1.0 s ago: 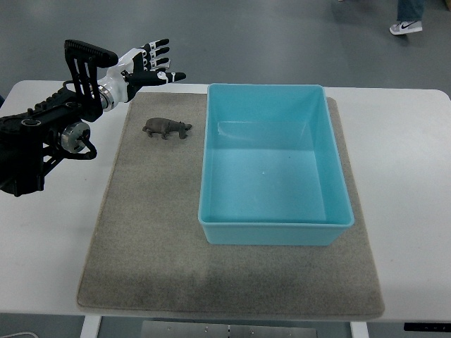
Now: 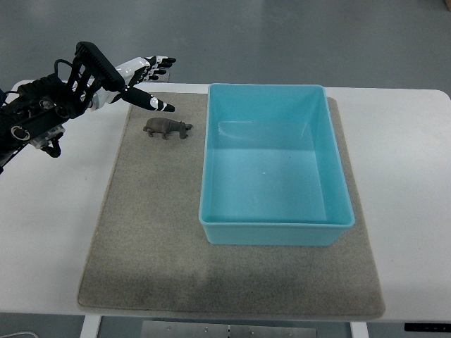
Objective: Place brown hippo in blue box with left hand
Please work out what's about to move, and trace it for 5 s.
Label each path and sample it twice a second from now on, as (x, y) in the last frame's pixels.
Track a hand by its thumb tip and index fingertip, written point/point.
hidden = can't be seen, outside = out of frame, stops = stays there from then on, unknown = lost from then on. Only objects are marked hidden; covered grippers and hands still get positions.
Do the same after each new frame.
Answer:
brown toy hippo: (167, 127) (167, 127) (167, 127) (167, 127) (166, 126) (162, 121) (163, 132) (162, 133) (162, 132) (163, 118) (171, 90)
black and white robot hand: (174, 109)/(175, 60) (162, 130)/(179, 80) (159, 137)/(178, 88) (161, 141)/(181, 102) (161, 130)/(171, 117) (163, 104)/(172, 95) (173, 106)/(183, 95) (168, 135)/(185, 104) (166, 145)/(182, 116) (169, 129)/(181, 112) (180, 101)/(189, 90)

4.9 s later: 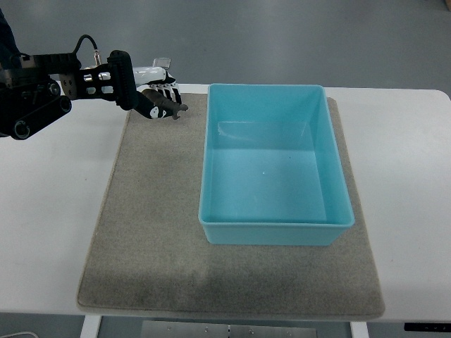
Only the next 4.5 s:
brown toy hippo: (163, 103) (202, 88) (241, 126) (257, 149) (258, 161) stops
black and white robot hand: (172, 113)/(180, 103) (211, 99)/(221, 88) (248, 139)/(260, 128) (257, 153)/(279, 130) (249, 152)/(285, 106) (219, 102)/(242, 46) (192, 56)/(188, 8) (181, 34)/(161, 7) (163, 19)/(143, 6) (138, 7)/(127, 2)

